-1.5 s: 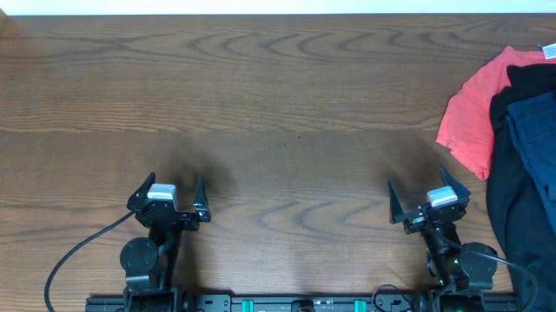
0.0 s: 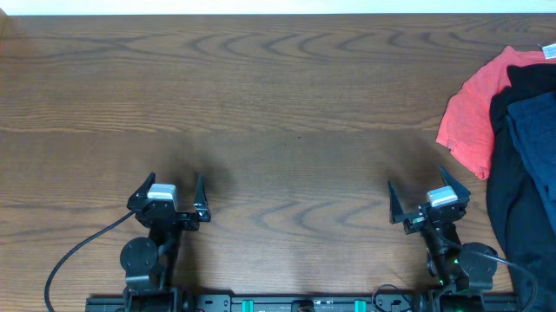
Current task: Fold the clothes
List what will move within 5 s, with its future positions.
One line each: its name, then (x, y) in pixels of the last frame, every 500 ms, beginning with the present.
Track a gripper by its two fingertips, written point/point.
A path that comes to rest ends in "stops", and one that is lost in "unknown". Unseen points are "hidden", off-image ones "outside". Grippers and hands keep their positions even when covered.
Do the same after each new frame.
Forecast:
navy blue shorts: hidden hidden hidden hidden hidden hidden hidden hidden (513, 130) (480, 136) (425, 146)
robot's left gripper: (157, 175)/(202, 177) (168, 175)/(210, 178) (176, 184)/(214, 185) (154, 163)/(197, 149) (163, 142)/(204, 127) (166, 150)/(206, 134) (166, 151)/(206, 135) (166, 155)/(207, 139) (164, 154)/(205, 139) (114, 144)/(167, 131) (96, 160)/(151, 142)
robot's right gripper: (390, 181)/(438, 167) (380, 186)/(426, 165) (381, 185)/(427, 163) (379, 138)/(418, 124) (437, 94)/(476, 111) (554, 85)/outside outside outside outside (383, 42)/(383, 42) (253, 120)/(279, 98)

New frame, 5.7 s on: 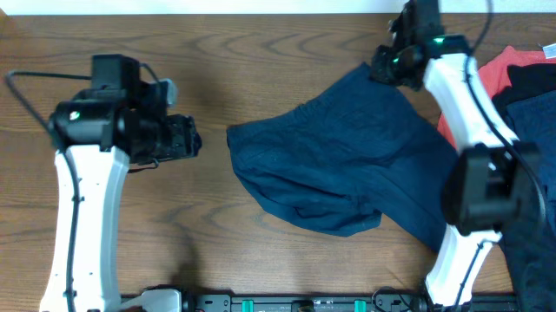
navy blue shorts: (349, 160) (337, 145) (290, 156) (290, 156) (290, 156) (279, 151) (262, 145) (260, 145) (287, 135) (294, 133) (294, 133)
robot's left gripper: (172, 148)/(201, 144) (178, 155)/(207, 152) (174, 156)/(210, 152) (201, 120)/(205, 120) (241, 113)/(242, 114) (216, 107)/(217, 107) (188, 108)/(189, 107) (188, 109)/(189, 109) (185, 109)/(186, 109) (161, 99)/(186, 96) (174, 160)/(202, 147)
robot's right gripper: (374, 74)/(374, 74) (330, 70)/(330, 70) (234, 97)/(237, 98) (369, 41)/(377, 44) (396, 130)/(409, 134) (354, 172)/(372, 172) (336, 183)/(351, 183) (326, 165)/(327, 165) (421, 174)/(423, 175) (421, 166)/(452, 177) (410, 150)/(432, 156)

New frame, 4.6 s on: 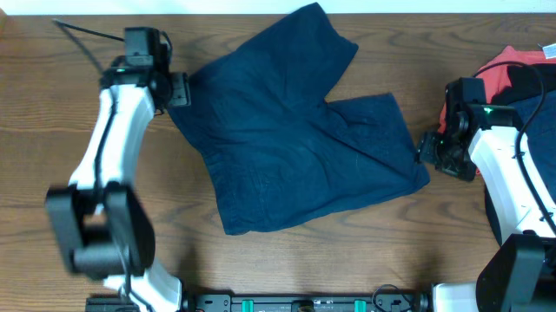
navy blue shorts: (294, 133) (294, 133) (294, 133) (292, 135) (290, 141) stops
robot's left gripper: (153, 96)/(182, 92) (183, 180)/(211, 168) (217, 237)/(241, 223) (234, 234)/(239, 230) (217, 250)/(240, 237) (207, 241)/(230, 226) (209, 252)/(233, 236) (220, 260)/(243, 247) (222, 263)/(235, 254) (221, 253)/(239, 238) (225, 258)/(239, 241)
robot's right gripper: (420, 158)/(451, 169) (410, 150)/(431, 156) (409, 152)/(431, 158) (411, 152)/(434, 159) (417, 165)/(444, 176) (399, 198)/(428, 212) (406, 198)/(406, 198) (397, 175)/(397, 175) stops

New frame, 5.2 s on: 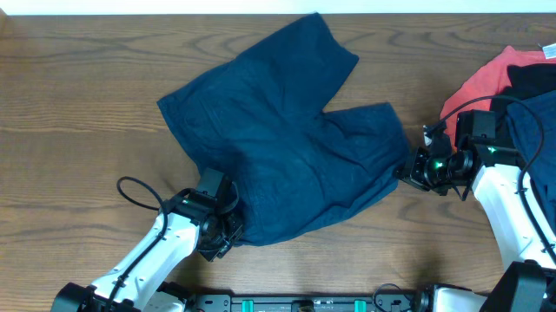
navy blue shorts: (286, 141) (278, 146) (272, 137) (271, 129) (273, 127) (276, 125) (279, 111) (280, 125) (292, 168) (266, 138) (255, 127)
robot's left gripper: (230, 245)/(237, 237) (224, 258)/(225, 258) (215, 233)/(216, 233) (217, 223)/(218, 223) (220, 234)/(221, 234) (185, 185)/(186, 184) (174, 160)/(175, 160) (128, 156)/(130, 156) (100, 137)/(102, 136) (147, 47)/(158, 45) (59, 101)/(108, 79)
robot's right gripper: (395, 173)/(395, 173) (405, 169)/(405, 169) (409, 101)/(409, 101) (390, 81)/(390, 81) (399, 62)/(399, 62) (336, 44)/(336, 44) (359, 44)/(359, 44) (478, 54)/(478, 54) (491, 85)/(491, 85) (413, 22)/(423, 27) (401, 70)/(432, 84)

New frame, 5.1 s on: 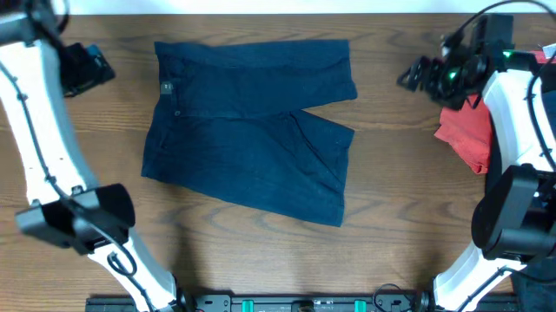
navy blue shorts: (255, 127) (255, 127) (255, 127) (325, 118) (344, 115) (344, 115) (343, 125) (343, 138) (342, 146) stops
robot's left gripper: (52, 109)/(101, 84) (63, 110)/(109, 82) (43, 129)/(97, 98) (86, 171)/(133, 142) (159, 139)/(179, 132) (171, 116)/(175, 116) (170, 113)/(175, 112) (192, 125)/(203, 123) (214, 119)/(217, 118) (217, 95)/(218, 95) (171, 88)/(174, 85)
robot's right gripper: (397, 87)/(424, 100) (348, 136)/(368, 139) (351, 135)/(351, 135) (419, 80)/(429, 84) (387, 125)/(394, 128) (276, 160)/(289, 155) (280, 198)/(280, 198) (288, 207)/(288, 207) stops

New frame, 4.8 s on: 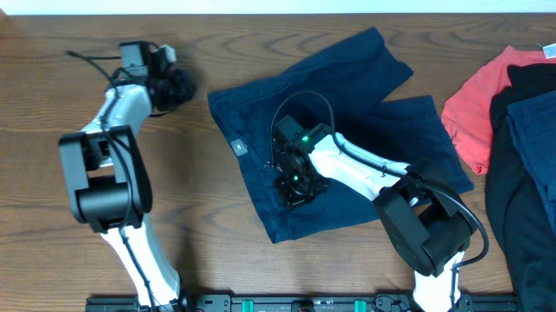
navy blue shorts: (341, 144) (339, 142) (336, 140) (333, 139) (331, 141) (329, 142) (328, 142) (325, 138) (313, 130) (306, 129) (301, 128)
robot's left gripper: (190, 88)/(192, 87) (200, 87)/(202, 86) (233, 94)/(233, 94) (183, 97)/(186, 96) (155, 91)/(170, 85) (159, 133)/(179, 125) (219, 117)/(222, 116) (248, 122)/(249, 123) (207, 84)/(213, 83) (222, 107)/(231, 106) (240, 131)/(250, 131)
robot's right gripper: (288, 208)/(288, 208) (290, 203)/(290, 203) (336, 159)/(338, 159) (336, 163)/(347, 162) (305, 203)/(305, 203) (273, 198)/(275, 198) (329, 128)/(331, 128) (351, 124)/(354, 123) (356, 106)/(367, 106) (355, 77)/(366, 79) (354, 73)/(359, 74)

